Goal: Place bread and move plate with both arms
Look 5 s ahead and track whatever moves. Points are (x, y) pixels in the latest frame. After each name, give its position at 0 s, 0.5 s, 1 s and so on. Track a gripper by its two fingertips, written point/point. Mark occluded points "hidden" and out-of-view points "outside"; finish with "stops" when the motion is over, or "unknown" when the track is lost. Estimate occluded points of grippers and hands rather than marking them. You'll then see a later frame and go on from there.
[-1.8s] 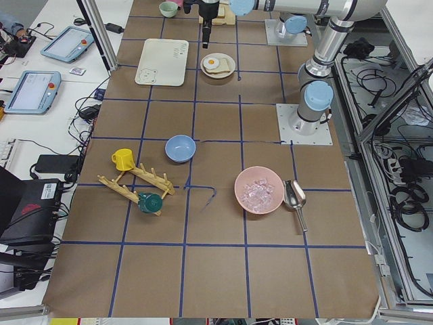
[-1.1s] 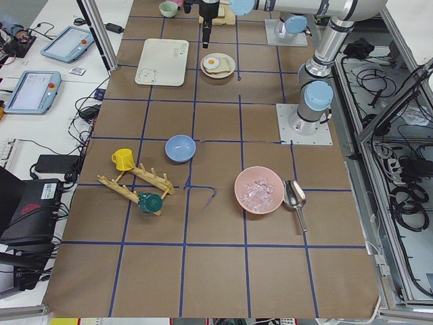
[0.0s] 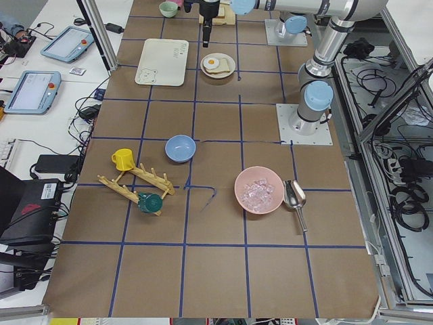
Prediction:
robot's right gripper: outside outside outside outside outside outside outside outside (202, 7)/(207, 0) (205, 15)/(210, 8) (207, 16)/(211, 10)

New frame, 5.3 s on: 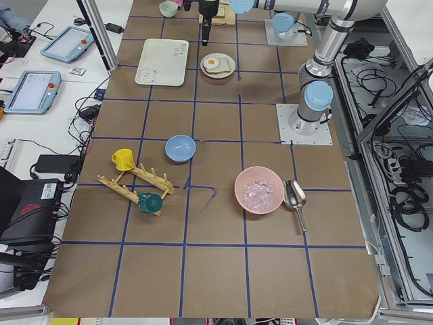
plain bread slice: (218, 12) (218, 12) (218, 12) (218, 12) (219, 9) (221, 5) (222, 4) (216, 17) (215, 31) (217, 44) (219, 57)
robot's right gripper: (208, 16)/(212, 10) (207, 17)/(211, 11) (208, 17)/(210, 14) (209, 16)/(209, 15) (208, 13)/(209, 13) (207, 6)/(207, 6) (202, 2)/(202, 2) (199, 13)/(199, 12) (202, 27)/(203, 27) (210, 43)/(210, 43) (212, 54)/(212, 54)

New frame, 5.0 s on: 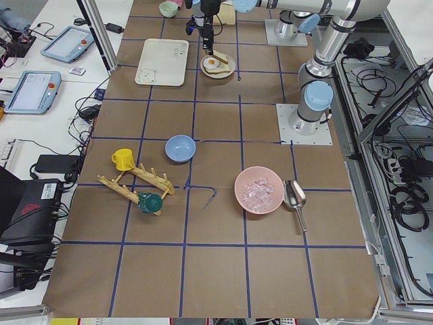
robot's left gripper: (206, 45)/(207, 32) (206, 45)/(207, 32) (206, 45)/(207, 32) (206, 45)/(207, 32) (206, 49)/(207, 36) (205, 57)/(205, 43) (207, 62)/(206, 49) (213, 72)/(213, 59) (217, 80)/(216, 68) (219, 83)/(217, 72) (219, 84)/(217, 74)
robot's right gripper: (212, 54)/(212, 53) (211, 58)/(211, 57) (207, 60)/(209, 51) (200, 46)/(202, 36) (197, 24)/(199, 15) (205, 5)/outside outside outside outside outside outside

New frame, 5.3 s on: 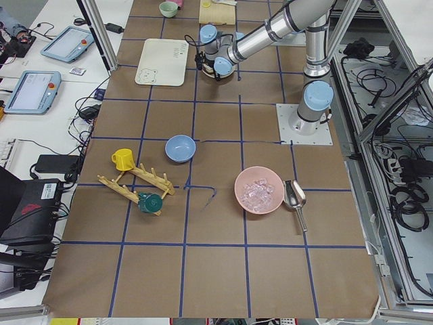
plain bread slice: (216, 61) (214, 60) (212, 59) (208, 57) (196, 52) (184, 47) (176, 47) (169, 50) (161, 52) stops
round cream plate: (218, 66) (216, 64) (214, 63) (210, 60) (198, 55) (186, 50) (178, 51) (171, 53) (163, 56) (163, 58) (163, 60)
bread slice with fried egg: (216, 65) (215, 64) (213, 63) (208, 60) (197, 55) (185, 50) (177, 51) (169, 53) (162, 56) (162, 58) (162, 60)
robot's left gripper: (219, 82)/(218, 74) (218, 77)/(218, 76) (215, 73)/(215, 73) (212, 71)/(212, 70) (203, 66)/(203, 65) (189, 60)/(189, 59) (174, 60)/(174, 60) (166, 66)/(166, 65) (164, 70)/(164, 69) (164, 71)/(164, 70) (163, 72)/(163, 64)

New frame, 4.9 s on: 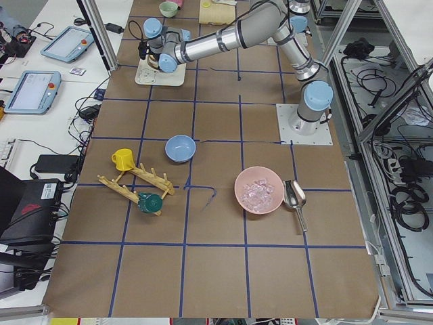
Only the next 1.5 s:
robot's left gripper: (164, 71)/(164, 66) (164, 70)/(166, 60) (179, 60)/(182, 50) (201, 45)/(204, 33)

